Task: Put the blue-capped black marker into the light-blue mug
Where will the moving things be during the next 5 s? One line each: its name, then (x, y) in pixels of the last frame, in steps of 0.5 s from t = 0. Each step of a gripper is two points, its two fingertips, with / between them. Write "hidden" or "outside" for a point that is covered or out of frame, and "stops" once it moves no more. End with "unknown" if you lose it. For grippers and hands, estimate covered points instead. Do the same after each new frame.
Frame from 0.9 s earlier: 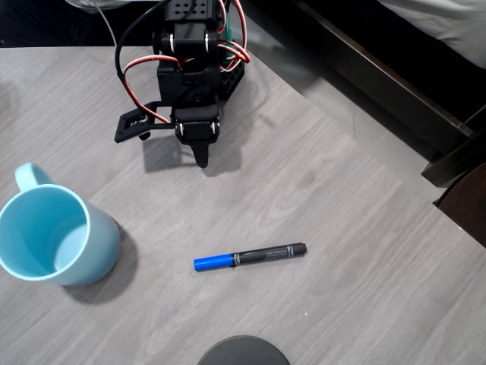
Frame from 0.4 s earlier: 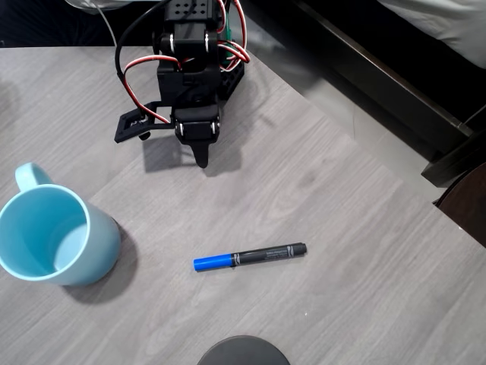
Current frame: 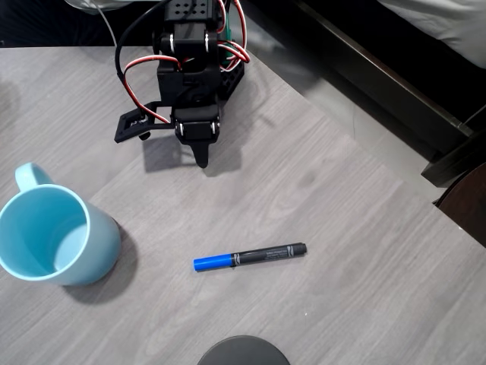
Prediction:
blue-capped black marker: (250, 257) (250, 257) (250, 257) (250, 257) (250, 257) (250, 257) (250, 257) (250, 257) (250, 252) (223, 258) (155, 256)
gripper: (203, 165)/(203, 165) (203, 165)/(203, 165) (211, 165)/(211, 165) (218, 178)/(219, 179) (231, 193)/(245, 203) (253, 255)/(258, 279) (255, 250)/(259, 278) (253, 246)/(255, 264) (254, 243)/(255, 251) (234, 255)/(233, 264) (110, 227)/(99, 231)

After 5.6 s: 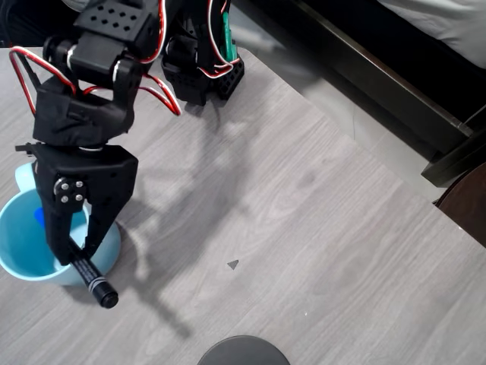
blue-capped black marker: (73, 255) (71, 245) (50, 248) (57, 245) stops
gripper: (82, 261)/(70, 264) (85, 249)/(74, 251) (80, 251)/(47, 256) (137, 232)/(106, 245) (196, 191)/(196, 191) (200, 184)/(200, 184) (201, 174)/(201, 174) (202, 166)/(202, 166) stops

